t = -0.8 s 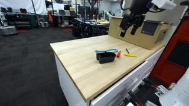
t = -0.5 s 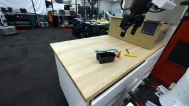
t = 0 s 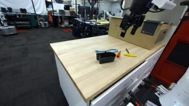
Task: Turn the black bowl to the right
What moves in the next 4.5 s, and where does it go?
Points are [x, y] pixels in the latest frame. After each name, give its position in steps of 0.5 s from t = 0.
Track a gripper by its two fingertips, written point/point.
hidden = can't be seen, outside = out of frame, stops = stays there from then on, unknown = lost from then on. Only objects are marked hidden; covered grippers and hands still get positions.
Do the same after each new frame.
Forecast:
black bowl: [106, 58] [106, 58] [106, 58] [106, 58] [106, 58] [106, 58] [106, 58] [108, 58] [110, 59] [110, 63]
gripper: [132, 34]/[123, 37] [126, 38]/[122, 44] [119, 42]/[119, 48] [113, 49]/[117, 55] [112, 58]/[119, 64] [111, 57]/[118, 63] [113, 59]/[116, 62] [115, 60]/[115, 61] [116, 61]/[116, 62] [112, 66]/[112, 67]

